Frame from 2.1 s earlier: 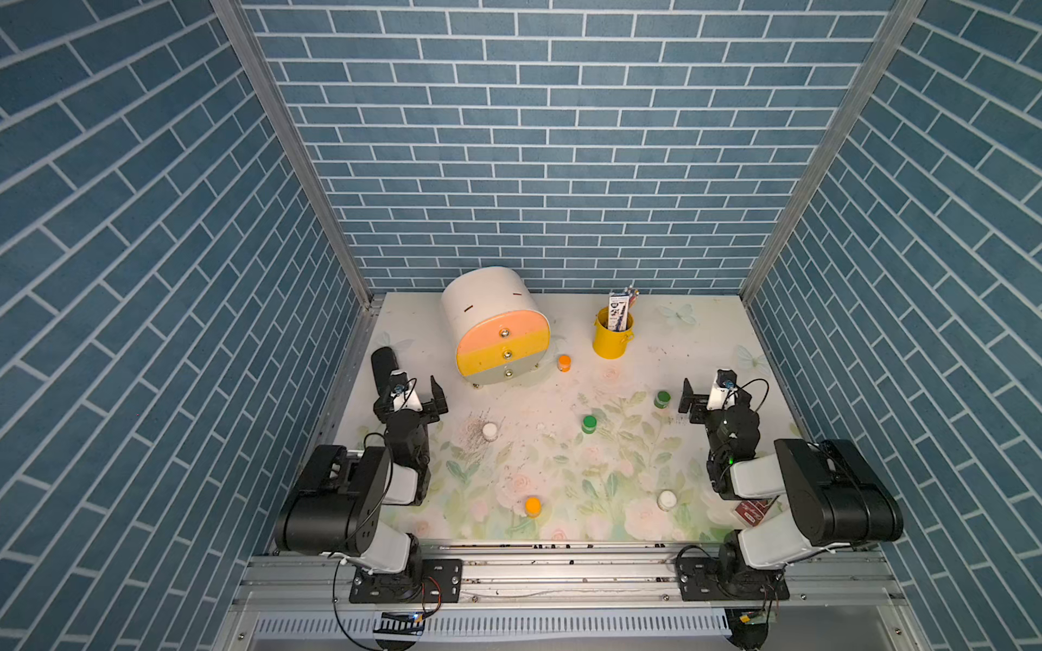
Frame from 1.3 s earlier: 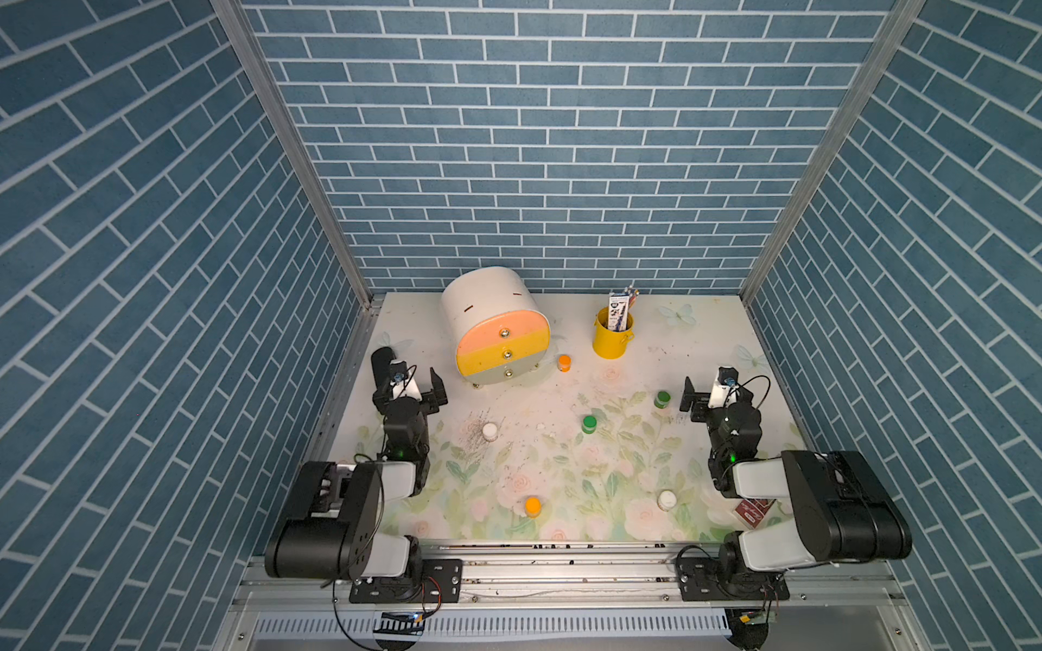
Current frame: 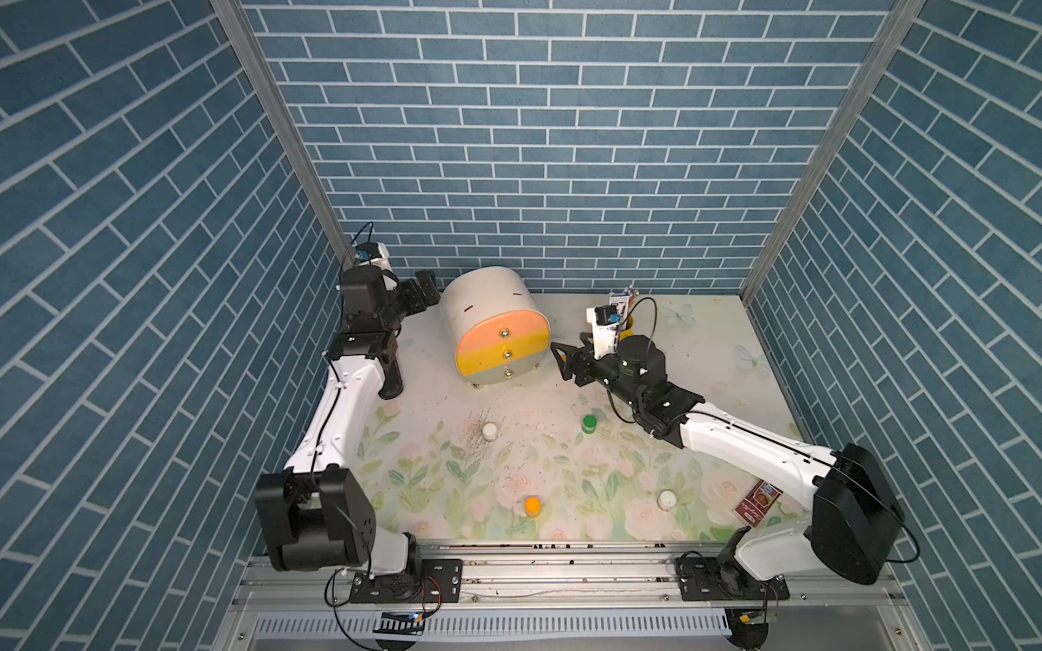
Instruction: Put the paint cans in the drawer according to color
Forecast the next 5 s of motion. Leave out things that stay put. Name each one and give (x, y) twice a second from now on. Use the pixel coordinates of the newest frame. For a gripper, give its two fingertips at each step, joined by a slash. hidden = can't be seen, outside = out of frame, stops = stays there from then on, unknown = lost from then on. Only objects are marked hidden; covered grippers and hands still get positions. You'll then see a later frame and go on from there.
robot's left gripper: (393, 286)/(433, 274) (394, 274)/(424, 258) (412, 276)/(436, 260) (428, 268)/(451, 254) (435, 267)/(457, 254) (439, 268)/(460, 255) (439, 268)/(460, 255) (440, 268)/(462, 256) (436, 263)/(460, 252) (444, 251)/(470, 243) (467, 267)/(495, 262)
robot's right gripper: (552, 345)/(580, 336) (506, 347)/(536, 335) (496, 339)/(521, 330) (495, 336)/(514, 330) (497, 336)/(512, 331) (497, 338)/(511, 333) (496, 336)/(509, 332) (498, 334)/(507, 331) (500, 337)/(509, 334) (508, 345)/(517, 342) (515, 354)/(524, 350)

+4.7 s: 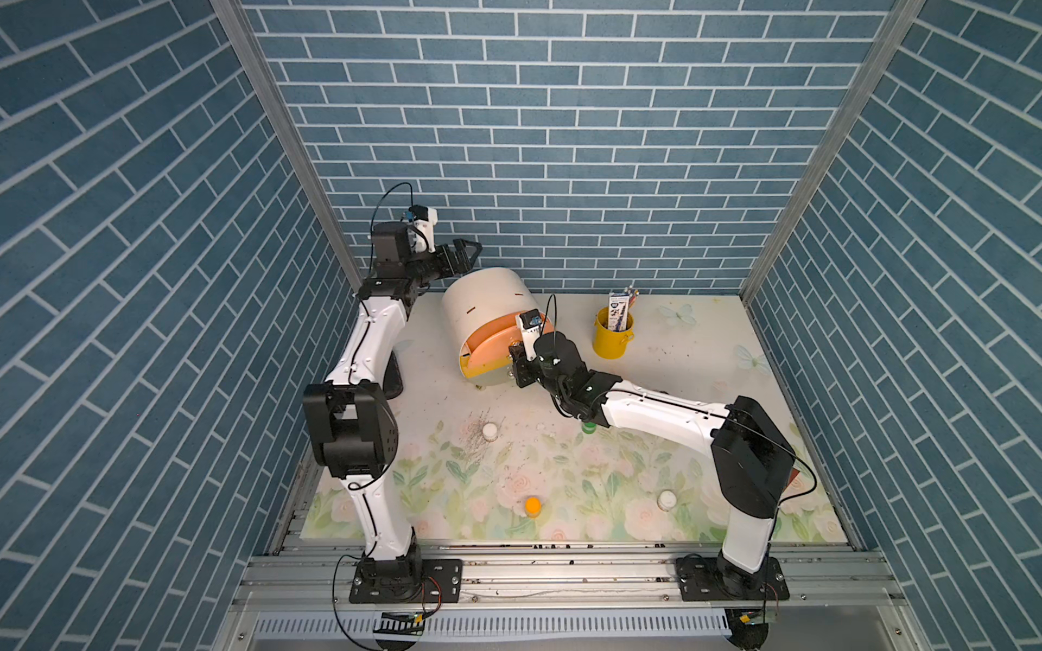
orange drawer: (506, 337) (511, 342) (516, 346) (520, 350) stops
robot's left gripper: (452, 252)/(480, 246) (470, 271)/(498, 266) (469, 271)/(498, 268) (468, 272)/(497, 268) (468, 273)/(497, 270) (467, 274)/(497, 271) (478, 274)/(515, 275) (551, 331)/(590, 349) (615, 425)/(647, 456) (652, 477)/(675, 512) (658, 485)/(677, 521)
robot's right gripper: (511, 348)/(520, 344) (518, 357)/(527, 354) (525, 368)/(534, 364) (529, 372)/(538, 368) (534, 377)/(543, 373) (543, 386)/(564, 377) (579, 377)/(601, 372) (630, 379)/(652, 379) (678, 392)/(701, 399) (701, 397)/(723, 408) (697, 406)/(719, 417)

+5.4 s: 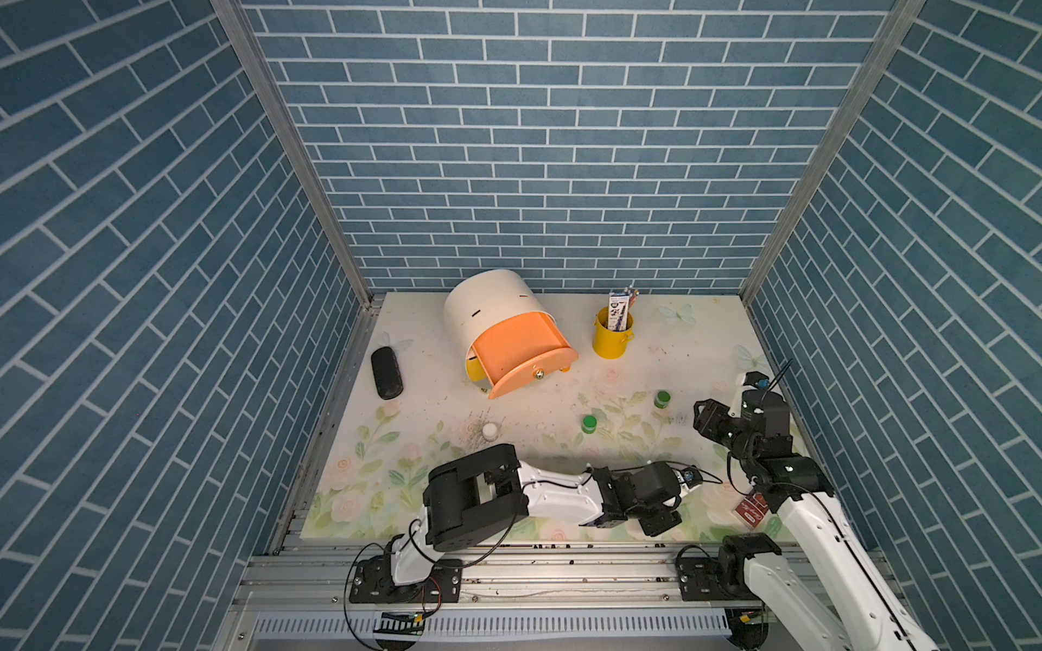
robot's left gripper: (664, 489)/(678, 517) (668, 492)/(677, 508) (669, 490)/(678, 507) (665, 489)/(674, 504) (656, 448)/(667, 463) (616, 341)/(631, 351) (543, 299)/(560, 304) (515, 312)/(531, 315) (520, 328)/(535, 331) (518, 328)/(534, 331) (511, 320)/(540, 325)
robot's right gripper: (697, 405)/(718, 415) (698, 404)/(720, 414) (698, 404)/(720, 414) (698, 406)/(720, 415) (691, 406)/(711, 413) (680, 406)/(699, 411) (665, 409)/(683, 413) (643, 415)/(660, 416) (633, 418)/(651, 417) (629, 419)/(647, 417) (626, 416)/(643, 413)

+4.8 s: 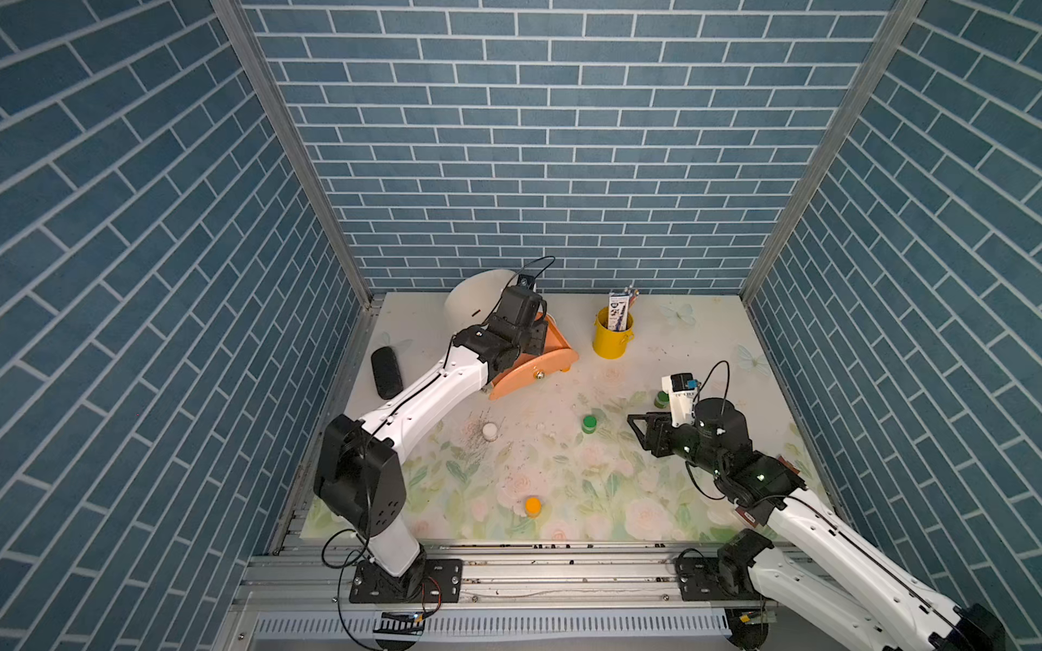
robot's left gripper: (513, 323)/(539, 328) (490, 299)/(526, 303) (432, 337)/(475, 334) (441, 424)/(476, 414) (463, 436)/(495, 428) (470, 433)/(498, 428) (462, 431)/(485, 426) (463, 429)/(485, 425) (464, 430)/(478, 428) (452, 403)/(466, 400) (438, 352)/(454, 349)
robot's right gripper: (628, 418)/(646, 417) (609, 418)/(626, 413) (542, 451)/(560, 438) (543, 437)/(561, 425) (579, 417)/(598, 408) (601, 412)/(621, 405) (606, 415)/(627, 408) stops

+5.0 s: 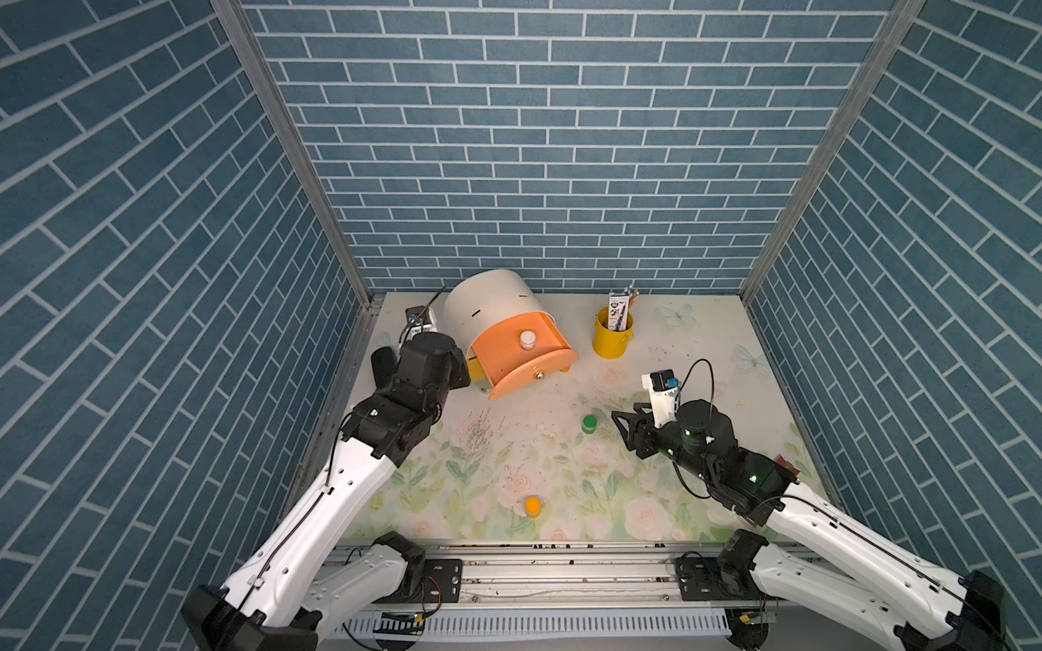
robot's left gripper: (438, 352)/(454, 349) (486, 337)/(502, 338) (496, 340)/(511, 342) (495, 345)/(510, 347) (492, 344)/(512, 347) (465, 295)/(494, 296) (436, 264)/(470, 259) (447, 280)/(479, 272) (454, 279)/(484, 272) stops
robot's right gripper: (613, 414)/(634, 407) (614, 412)/(635, 404) (615, 412)/(635, 404) (616, 412)/(637, 404) (616, 413)/(637, 405) (605, 415)/(625, 407) (575, 400)/(593, 390) (561, 392)/(578, 383) (542, 382)/(559, 372) (529, 382)/(545, 372) (518, 372)/(535, 362)

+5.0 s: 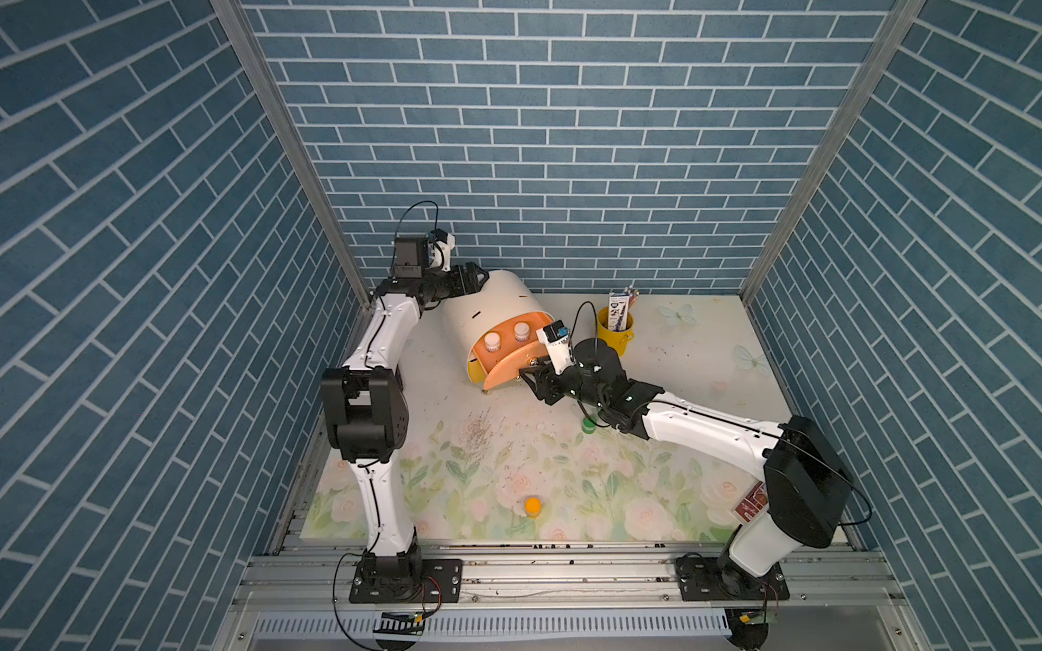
robot's right gripper: (519, 373)/(535, 363) (510, 363)/(527, 353) (501, 352)/(518, 343) (497, 349)/(514, 339) (497, 351)/(515, 341) (513, 374)/(531, 364) (510, 368)/(529, 358) stops

